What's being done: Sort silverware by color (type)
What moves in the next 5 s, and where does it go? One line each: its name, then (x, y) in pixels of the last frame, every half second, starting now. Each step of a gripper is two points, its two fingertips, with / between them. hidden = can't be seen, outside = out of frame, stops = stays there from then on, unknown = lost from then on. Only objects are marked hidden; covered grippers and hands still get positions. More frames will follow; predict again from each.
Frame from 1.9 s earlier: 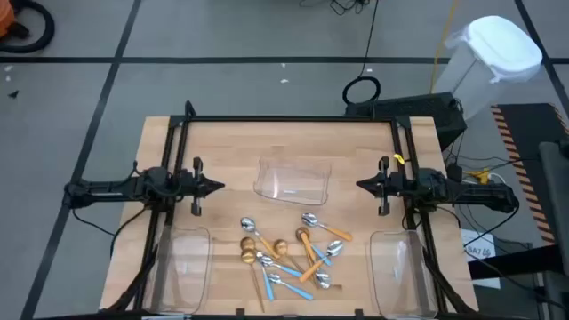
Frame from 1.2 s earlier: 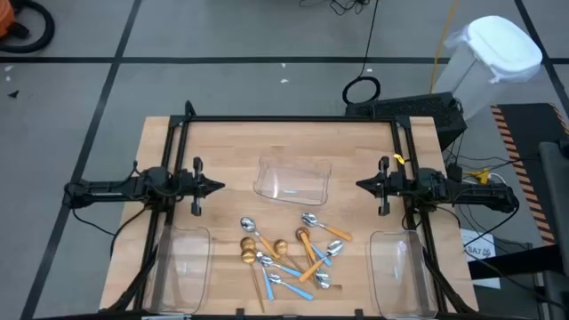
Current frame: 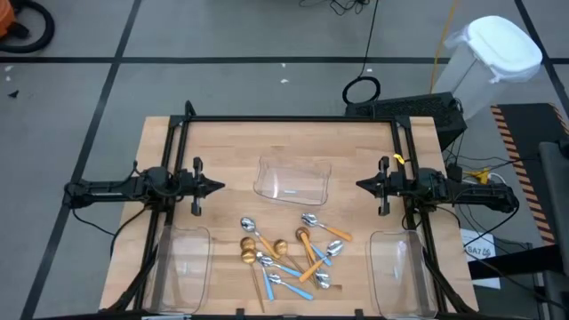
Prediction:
robot's right gripper: (355, 185)/(355, 185) (355, 185)/(355, 185) (356, 184)/(356, 184) (362, 177)/(362, 177) (364, 169)/(364, 168) (358, 172)/(358, 172) (350, 194)/(350, 194) (339, 216)/(339, 216) (330, 230)/(332, 222) stops

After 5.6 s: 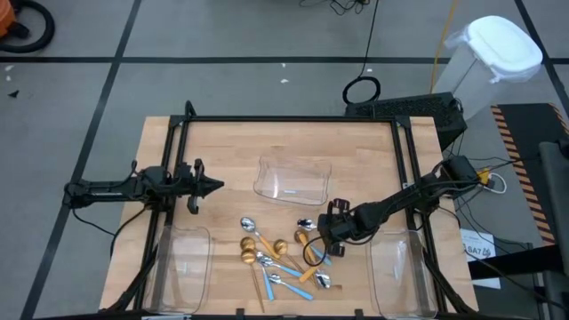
orange-handled spoon: (323, 228) (306, 228) (286, 226) (273, 222) (268, 214) (272, 216) (274, 219) stops
robot's left gripper: (224, 184)/(224, 184) (223, 183)/(223, 183) (218, 186)/(218, 186) (222, 194)/(222, 194) (237, 208)/(237, 208) (264, 209)/(264, 219) (270, 211)/(267, 231) (275, 211)/(273, 233) (280, 211)/(277, 233) (280, 217)/(278, 225) (280, 217)/(279, 223)
robot's right gripper: (325, 231)/(325, 229) (309, 227)/(309, 225) (280, 222)/(280, 219) (262, 220)/(262, 217) (260, 211)/(260, 208) (265, 218)/(265, 215) (265, 223)/(265, 220) (264, 221)/(265, 218) (262, 221)/(263, 218) (262, 221)/(263, 218) (263, 222)/(265, 212)

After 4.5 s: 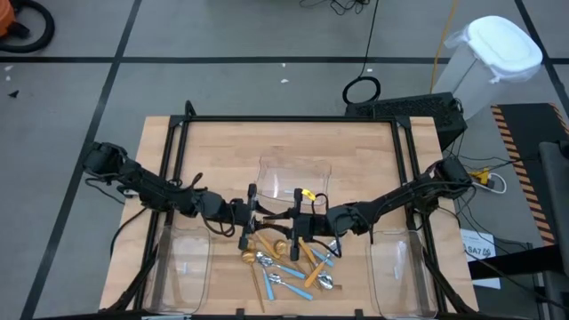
orange-handled spoon: (274, 221) (274, 220) (274, 220) (270, 223) (276, 224) (303, 234) (331, 244) (358, 249) (375, 256) (384, 264) (389, 267)
robot's left gripper: (280, 217)/(278, 225) (280, 217)/(279, 223) (278, 223)/(277, 228) (277, 229)/(275, 234) (277, 226)/(275, 235) (280, 215)/(276, 239) (281, 216)/(277, 240) (281, 216)/(277, 240) (278, 219)/(273, 243) stops
robot's right gripper: (262, 221)/(263, 218) (263, 222)/(265, 212) (262, 224)/(263, 211) (260, 228)/(260, 219) (265, 228)/(265, 225) (290, 236)/(291, 233) (326, 246)/(327, 243) (353, 253)/(355, 251) (370, 263)/(372, 262) (392, 268)/(395, 267) (390, 271)/(392, 270)

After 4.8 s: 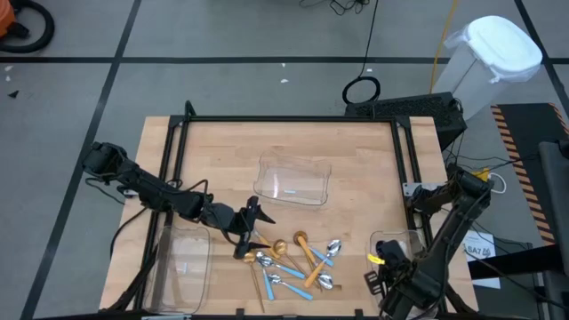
orange-handled spoon: (315, 263) (315, 263) (315, 263) (315, 263) (315, 263) (315, 263) (315, 263) (315, 263) (315, 263) (314, 261) (308, 247)
robot's right gripper: (390, 270)/(392, 269) (393, 272)/(395, 271) (390, 273)/(393, 272) (387, 274)/(389, 273) (386, 273)/(392, 271) (378, 281)/(384, 279) (330, 258)/(335, 254) (312, 261)/(316, 257) (313, 263)/(317, 259) (315, 260)/(316, 259) (303, 240)/(304, 238)

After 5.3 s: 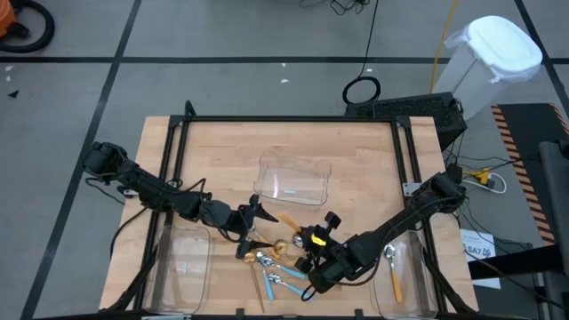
orange-handled spoon: (304, 233) (304, 231) (299, 236) (302, 230) (305, 235) (312, 242) (319, 248) (314, 254) stops
robot's left gripper: (279, 222)/(274, 246) (282, 219)/(277, 244) (282, 213)/(277, 240) (281, 217)/(277, 245) (309, 237)/(304, 264) (318, 242)/(314, 270) (320, 242)/(315, 271) (323, 245)/(314, 274) (321, 253)/(310, 281) (322, 248)/(313, 276) (323, 247)/(315, 276)
robot's right gripper: (297, 230)/(299, 228) (300, 231)/(301, 228) (294, 234)/(295, 231) (298, 227)/(299, 224) (298, 236)/(299, 233) (310, 244)/(311, 241) (315, 249)/(316, 246) (311, 253)/(311, 250) (309, 257)/(309, 254) stops

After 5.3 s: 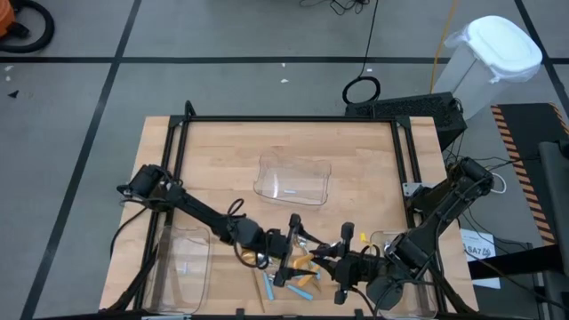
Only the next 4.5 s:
orange-handled spoon: (314, 256) (316, 254) (317, 252) (319, 250) (317, 240) (314, 228) (310, 220) stops
robot's left gripper: (324, 244)/(317, 273) (323, 250)/(319, 266) (322, 256)/(321, 258) (324, 249)/(324, 251) (324, 234)/(324, 235) (319, 220)/(319, 222) (311, 213)/(311, 214) (306, 213)/(307, 215) stops
robot's right gripper: (308, 256)/(309, 252) (309, 256)/(309, 252) (309, 256)/(309, 252) (309, 258)/(311, 247) (310, 259)/(313, 247) (314, 264)/(316, 252) (316, 264)/(318, 252) (315, 250)/(317, 239) (324, 240)/(327, 230) (320, 231)/(322, 223)

